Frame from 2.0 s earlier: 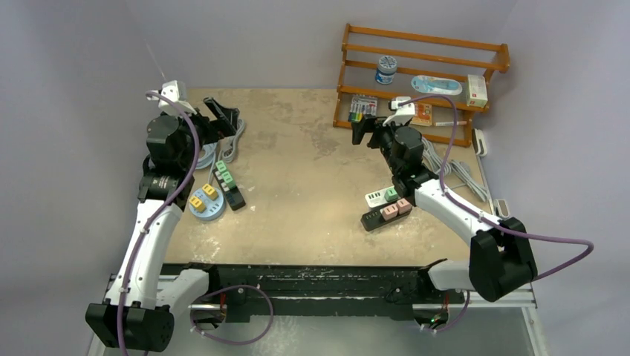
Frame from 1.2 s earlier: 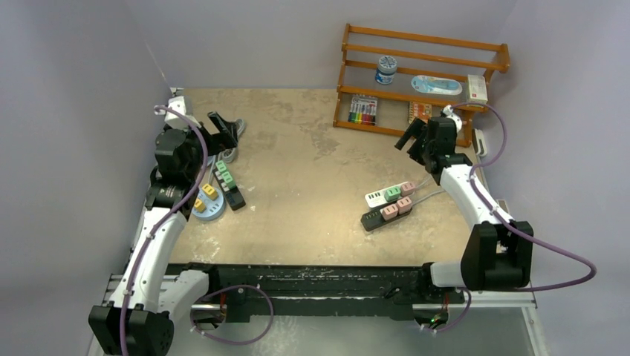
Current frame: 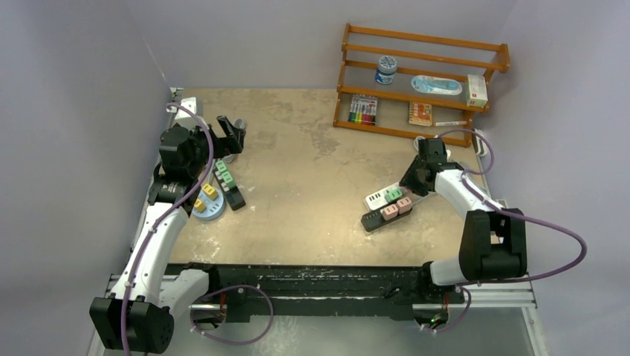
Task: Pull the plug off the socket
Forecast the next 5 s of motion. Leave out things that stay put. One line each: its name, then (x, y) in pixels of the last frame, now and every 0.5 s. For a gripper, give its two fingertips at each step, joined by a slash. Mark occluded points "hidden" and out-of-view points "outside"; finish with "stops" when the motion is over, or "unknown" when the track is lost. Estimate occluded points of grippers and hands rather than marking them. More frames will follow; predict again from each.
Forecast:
white power strip: (388, 194) (381, 185) (343, 175) (330, 169) (330, 170) (332, 171) (331, 174) (324, 194) (313, 204) (305, 196) (296, 187)
black power strip: (386, 215) (399, 231) stops
green plug: (394, 195) (389, 186) (355, 177) (343, 171) (344, 171) (345, 171) (343, 175) (337, 197) (327, 206) (319, 197) (309, 185)
pink plug: hidden (396, 172) (358, 161) (344, 155) (345, 155) hidden hidden (305, 95) (299, 130) (300, 138) (300, 138)
pink plug: (404, 205) (414, 215) (414, 215) (414, 215) (414, 215) (414, 215) (414, 215) hidden hidden (414, 215) (414, 215)
pink plug: (390, 211) (404, 226) stops
robot's left gripper: (215, 134)/(244, 130) (221, 136)/(248, 132) (272, 160)/(295, 157) (305, 174)/(328, 175) (332, 181)/(337, 181) (335, 179)/(341, 179) (333, 187)/(339, 187) (324, 209)/(329, 210) (313, 218)/(319, 219) (305, 208)/(312, 208) (298, 200)/(305, 199)
robot's right gripper: (403, 185)/(411, 189) (395, 170)/(400, 173) (352, 152)/(357, 153) (338, 149)/(342, 149) (337, 148)/(341, 148) (335, 143)/(340, 142) (323, 107)/(329, 105) (299, 96)/(303, 95) (294, 124)/(298, 123) (308, 114)/(321, 110) (310, 171)/(323, 167)

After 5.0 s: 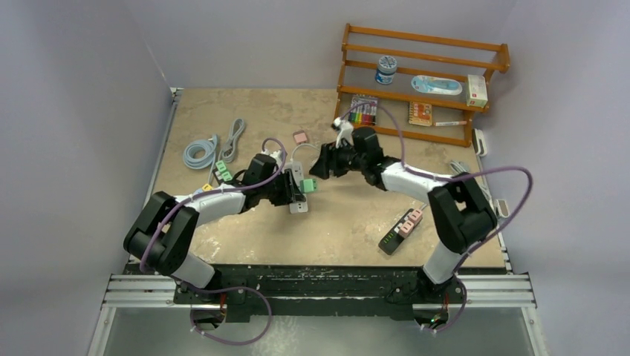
white power strip: (296, 187) (296, 187) (300, 183) (306, 179) (328, 182) (363, 197) (368, 191) (371, 168) (392, 157) (411, 157) (411, 157)
green plug: (309, 185) (308, 185) (323, 171) (345, 152) (371, 129) (415, 122) (427, 121) (436, 120) (435, 117) hidden (364, 65)
robot's left gripper: (298, 200)/(305, 199) (297, 199)/(304, 197) (300, 192)/(307, 191) (316, 182)/(322, 182) (327, 195)/(334, 195) (357, 209)/(363, 213) (355, 203)/(358, 210) (359, 174)/(361, 181) (382, 158)/(385, 165) (367, 134)/(379, 142) (300, 101)/(323, 102)
robot's right gripper: (310, 171)/(323, 166) (304, 185)/(312, 182) (311, 181)/(315, 178) (329, 167)/(332, 166) (367, 132)/(372, 131) (408, 124)/(415, 126) (422, 123)/(428, 125) (429, 122)/(436, 124) (432, 119)/(439, 122) (425, 80)/(432, 83) (362, 67)/(368, 66)

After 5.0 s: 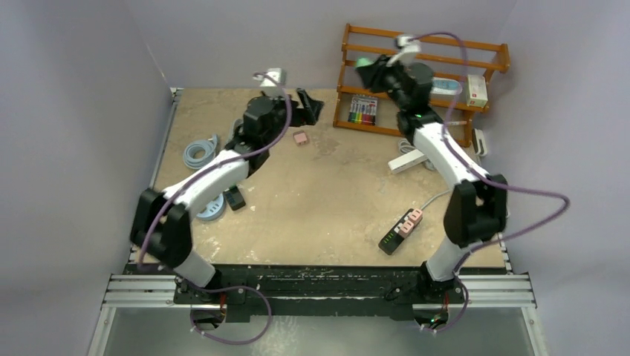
black power strip: (400, 232) (400, 232) (400, 232) (400, 232) (400, 232) (400, 232) (400, 232) (400, 232) (400, 232) (398, 230) (390, 221)
green plug: (364, 65) (284, 118) (277, 139) (274, 158) (274, 164) stops
pink plug: (414, 215) hidden hidden hidden (414, 215) (414, 215) (414, 215) (414, 215) (414, 215) (413, 214) (403, 205)
pink plug: (406, 227) (406, 227) hidden (406, 227) (406, 227) (406, 227) (406, 227) (406, 227) (406, 227) (404, 225) (396, 216)
robot's left gripper: (298, 101)/(321, 102) (218, 132)/(243, 121) (206, 144)/(230, 132) (205, 144)/(229, 131) (204, 140)/(229, 127) (206, 137)/(230, 125) (204, 135)/(230, 124) (212, 136)/(238, 127) (217, 136)/(243, 128) (219, 136)/(246, 129) (244, 128)/(265, 114)
robot's right gripper: (358, 68)/(364, 67) (282, 123)/(285, 121) (265, 160)/(268, 158) (271, 173)/(284, 164) (293, 126)/(318, 115) (362, 127)/(392, 129) (398, 159)/(423, 171) (403, 182)/(425, 197) (404, 214)/(424, 229) (408, 217)/(422, 227) (408, 203)/(414, 207)

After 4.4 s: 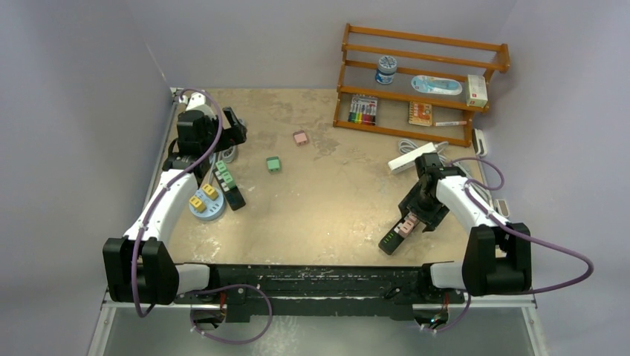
white power strip: (411, 157) (411, 157) (411, 157) (411, 157) (411, 157) (411, 157) (411, 157) (411, 157) (399, 158) (387, 159) (376, 159)
black power strip: (400, 232) (391, 223) (383, 213) (376, 205) (373, 204) (370, 203) (368, 202) (366, 202) (353, 190) (340, 178) (334, 172)
pink plug: (414, 215) (405, 207) (396, 198) (388, 191) (385, 190) (382, 190) (380, 189) (378, 189) (367, 176) (355, 163) (349, 155)
pink plug: (406, 227) (398, 218) (390, 209) (383, 201) (380, 200) (377, 200) (375, 199) (373, 199) (363, 188) (352, 177) (348, 173)
robot's left gripper: (219, 136)/(245, 129) (236, 130)/(259, 120) (245, 102)/(258, 81) (237, 99)/(248, 77) (229, 99)/(240, 77) (228, 100)/(240, 78) (227, 100)/(238, 77) (228, 98)/(240, 76) (287, 141)/(308, 132) (316, 161)/(337, 159) (336, 164)/(341, 163)
robot's right gripper: (405, 216)/(423, 230) (410, 211)/(416, 215) (394, 196)/(400, 199) (383, 191)/(389, 194) (379, 190)/(385, 193) (376, 190)/(382, 192) (374, 188)/(380, 191) (373, 188)/(379, 190) (356, 169)/(362, 171) (343, 157)/(348, 159) (343, 154)/(349, 156)

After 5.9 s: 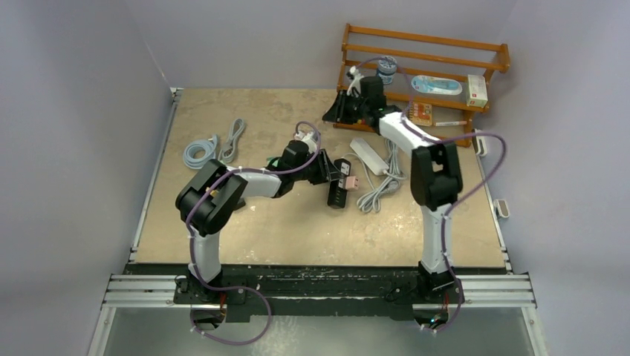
black power strip: (339, 184) (333, 192) (332, 196) (331, 197) (332, 194) (333, 192) (333, 192) (333, 192) (333, 191) (335, 189) (347, 189)
pink plug: (350, 182) (346, 192) (344, 195) (344, 196) (344, 194) (345, 192) (345, 191) (345, 191) (346, 190) (350, 185) (362, 171)
robot's left gripper: (338, 178)/(343, 176) (332, 189)/(337, 188) (330, 191)/(335, 190) (330, 191)/(335, 190) (331, 188)/(337, 186) (331, 186)/(337, 185) (332, 185)/(338, 183) stops
robot's right gripper: (323, 118)/(328, 119) (308, 116)/(313, 117) (302, 135)/(312, 136) (308, 105)/(325, 106) (330, 131)/(348, 131) (335, 163)/(351, 163) (339, 178)/(354, 178) (341, 194)/(354, 195) (339, 195)/(346, 196) (342, 195)/(347, 195) (354, 173)/(360, 172)

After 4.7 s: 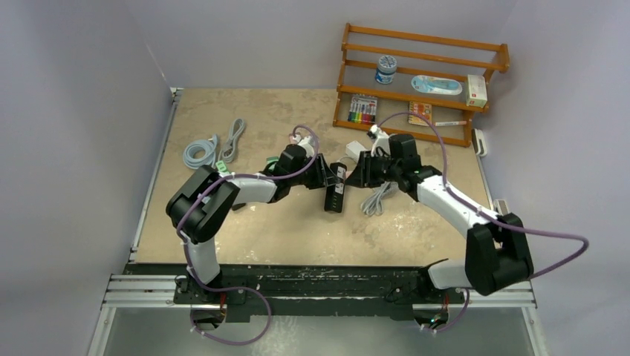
white power strip: (366, 159) hidden hidden hidden hidden (438, 166) stops
black power strip: (336, 188) (362, 190) (393, 191) (401, 194) (396, 194) (396, 194) (396, 194) (396, 194) (396, 194) (396, 194) hidden
pink plug: (352, 180) (374, 164) (400, 150) (409, 145) (396, 136) (336, 117) (314, 129) (308, 135) stops
robot's left gripper: (333, 181)/(339, 180) (340, 177)/(346, 176) (386, 179)/(391, 178) (401, 186)/(412, 187) (343, 133)/(364, 132) (227, 130)/(247, 118) (209, 152)/(230, 139) (211, 154)/(231, 142) (212, 151)/(231, 139) (205, 152)/(224, 138) (192, 158)/(207, 141)
robot's right gripper: (345, 183)/(350, 182) (361, 166)/(367, 165) (398, 149)/(405, 151) (404, 150)/(411, 152) (395, 137)/(401, 139) (324, 121)/(330, 121) (311, 134)/(316, 135) (302, 137)/(307, 137) (301, 139)/(315, 141) (263, 137)/(279, 126) (236, 179)/(248, 162)

